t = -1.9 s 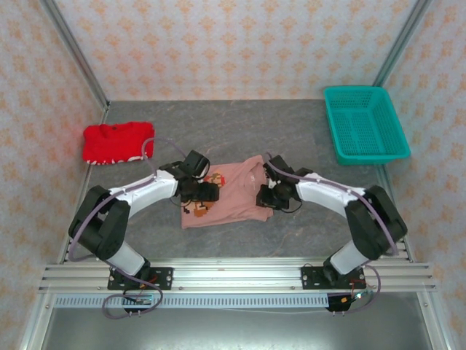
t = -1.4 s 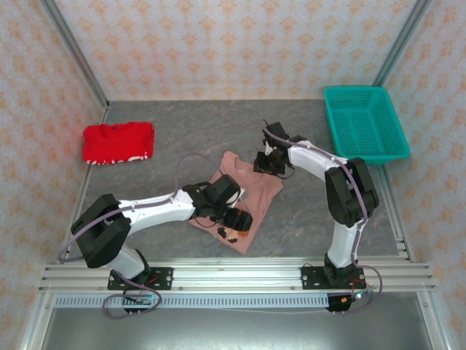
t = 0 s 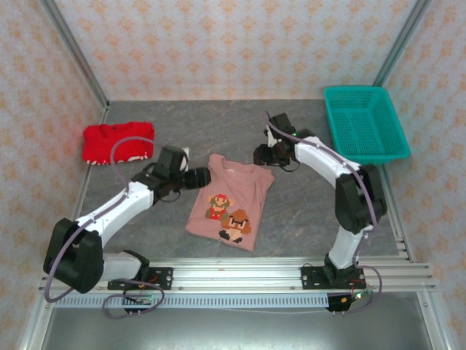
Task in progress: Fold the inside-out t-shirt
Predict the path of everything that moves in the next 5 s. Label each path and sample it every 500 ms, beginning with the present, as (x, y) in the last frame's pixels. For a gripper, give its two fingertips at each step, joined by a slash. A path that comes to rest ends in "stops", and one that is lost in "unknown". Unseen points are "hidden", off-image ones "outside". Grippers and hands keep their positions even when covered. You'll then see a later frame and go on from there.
pink t-shirt with pixel-art print: (231, 203) (231, 203) (231, 203) (231, 203) (230, 204) (232, 195) (234, 184) (237, 174) stops
robot's left gripper: (191, 180)/(208, 177) (188, 163)/(206, 158) (204, 162)/(222, 160) (209, 166)/(224, 165) (217, 169)/(223, 168) (215, 158)/(215, 158) (213, 87)/(213, 87) (218, 163)/(219, 163) (214, 159)/(214, 159) (207, 157)/(214, 156) (204, 155)/(217, 153)
robot's right gripper: (257, 161)/(270, 161) (267, 168)/(288, 173) (259, 171)/(276, 178) (262, 173)/(273, 177) (253, 172)/(259, 175) (252, 156)/(253, 156) (254, 86)/(255, 86) (256, 163)/(257, 163) (256, 150)/(256, 150) (255, 152)/(261, 152) (255, 147)/(266, 147)

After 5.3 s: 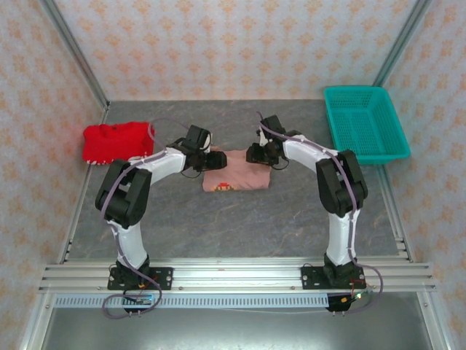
pink t-shirt with pixel-art print: (237, 170) (238, 168) (238, 168) (237, 169) (227, 166) (177, 144) (147, 134) (135, 128) (127, 136) (121, 139) (119, 139)
robot's left gripper: (211, 164)/(224, 162) (198, 157)/(214, 154) (208, 167)/(224, 164) (218, 166)/(227, 164) (214, 164)/(215, 163) (167, 126)/(169, 126) (142, 115)/(144, 116) (133, 109)/(135, 110) (119, 117)/(121, 117) (92, 130)/(105, 132) (80, 125)/(102, 121)
robot's right gripper: (249, 159)/(258, 160) (255, 153)/(267, 154) (255, 163)/(268, 166) (252, 165)/(261, 168) (252, 165)/(263, 168) (257, 155)/(270, 156) (257, 157)/(269, 158) (256, 159)/(269, 160) (256, 161)/(268, 162) (255, 164)/(267, 165) (261, 158)/(276, 158)

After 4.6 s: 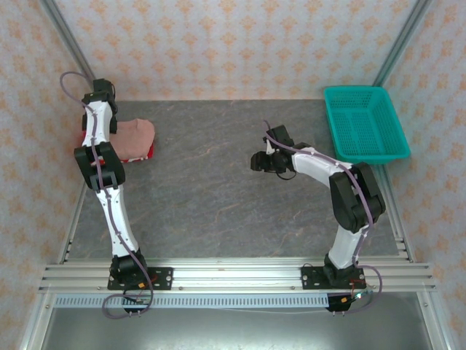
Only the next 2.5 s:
robot's left gripper: (88, 130)/(105, 132) (83, 124)/(107, 116) (125, 177)/(151, 168) (132, 168)/(158, 162) (137, 167)/(162, 164) (137, 167)/(162, 163)
robot's right gripper: (254, 165)/(267, 166) (268, 151)/(285, 151) (318, 155)/(346, 161) (325, 163)/(351, 170) (318, 163)/(343, 169) (317, 161)/(342, 168)

